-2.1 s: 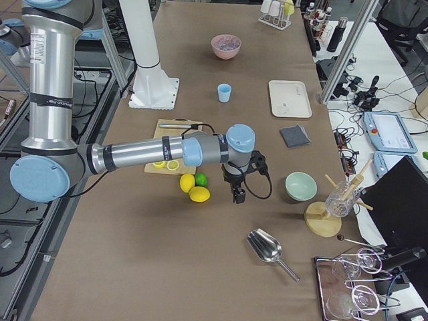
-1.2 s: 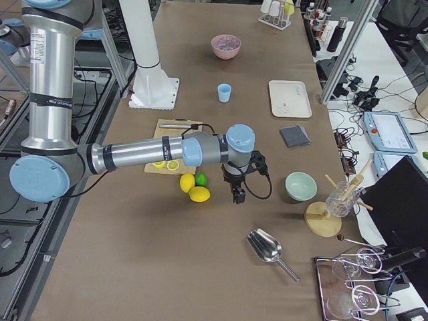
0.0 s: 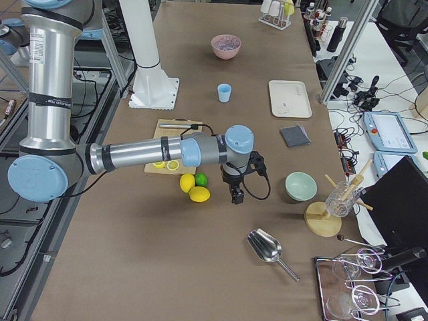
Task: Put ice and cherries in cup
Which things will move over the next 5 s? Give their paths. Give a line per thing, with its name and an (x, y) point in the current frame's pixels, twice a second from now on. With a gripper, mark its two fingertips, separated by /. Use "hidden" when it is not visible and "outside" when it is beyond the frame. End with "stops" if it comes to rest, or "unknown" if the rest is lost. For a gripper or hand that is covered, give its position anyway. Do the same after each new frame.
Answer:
robot's left gripper: outside/(238, 2) outside/(236, 5) (238, 11)/(234, 16) (235, 24)/(232, 30) (232, 34)/(228, 40) (232, 41)/(227, 46) (233, 44)/(229, 49) (231, 46)/(227, 51) stops

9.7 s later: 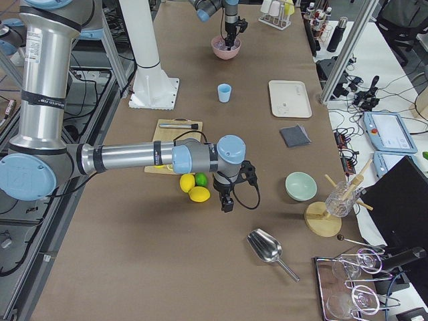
clear ice cube: (229, 48) (231, 43) (231, 41) (231, 47) (228, 60) (226, 74) (225, 80) hidden hidden hidden hidden
robot's left gripper: (230, 48)/(228, 51) (230, 43)/(227, 46) (232, 39)/(229, 42) (231, 46)/(229, 49) (224, 64)/(223, 66) (223, 77)/(222, 80) (222, 80)/(220, 84) (221, 79)/(220, 84) (222, 70)/(220, 75) (225, 50)/(223, 55) (219, 41)/(219, 45)
robot's right gripper: (217, 189)/(224, 209) (217, 189)/(224, 209) (217, 189)/(224, 209) (218, 190)/(226, 210) (218, 188)/(226, 208) (218, 186)/(227, 205) (219, 185)/(228, 204) stops

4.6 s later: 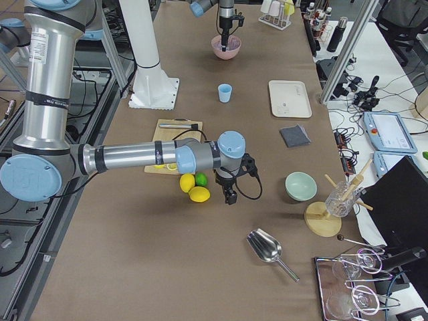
clear ice cube: (223, 48) (223, 48) (223, 48) (223, 48) (223, 48) (223, 48) (223, 48) (223, 48) (227, 49) (231, 55) (232, 66)
robot's left gripper: (224, 48)/(222, 52) (219, 42)/(219, 45) (220, 46)/(222, 49) (220, 48)/(222, 51) (220, 49)/(222, 52) (219, 50)/(221, 53) (219, 51)/(221, 53) (219, 51)/(220, 52) (222, 48)/(223, 49) (229, 57)/(230, 57) (231, 70)/(232, 71)
robot's right gripper: (219, 183)/(228, 202) (218, 182)/(227, 201) (219, 180)/(228, 199) (218, 180)/(228, 198) (218, 178)/(227, 196) (216, 176)/(225, 195) (216, 176)/(225, 195) (216, 175)/(225, 194) (224, 165)/(233, 184) (233, 151)/(242, 169) (236, 141)/(243, 158)

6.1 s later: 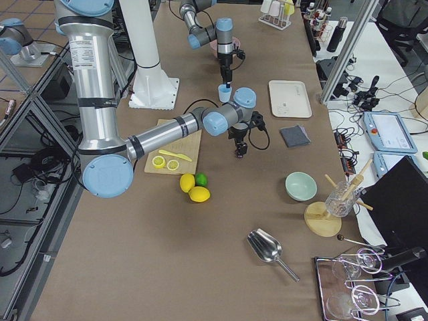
dark red cherries: (238, 155) (238, 155) (238, 155) (239, 153) (242, 145) (243, 133) (235, 114) (228, 95) hidden hidden hidden
robot's left gripper: (224, 86)/(227, 89) (222, 79)/(226, 84) (222, 65)/(226, 70) (225, 60)/(228, 65) (227, 58)/(230, 63) (232, 39)/(233, 44) (237, 24)/(235, 29) (239, 21)/(237, 27) stops
robot's right gripper: (231, 140)/(239, 155) (235, 141)/(243, 154) (237, 149)/(244, 158) (238, 150)/(241, 154) (242, 152)/(242, 152) (244, 123)/(244, 123) (233, 93)/(233, 93) (224, 83)/(224, 83) (225, 83)/(225, 83) (226, 81)/(226, 82) (233, 79)/(234, 90)

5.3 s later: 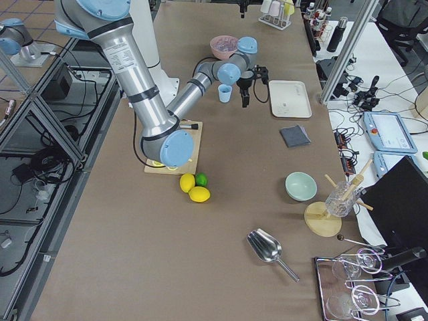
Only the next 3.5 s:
robot's left gripper: (244, 14)/(241, 20) (240, 4)/(237, 10) (238, 2)/(235, 8) outside/(236, 3) outside/(236, 3) outside/(236, 1) stops
robot's right gripper: (241, 94)/(244, 107) (246, 141)/(253, 157) (239, 173)/(248, 191) (239, 185)/(248, 205) (240, 186)/(249, 205) (236, 191)/(245, 212) (227, 196)/(236, 217) (226, 196)/(234, 218)

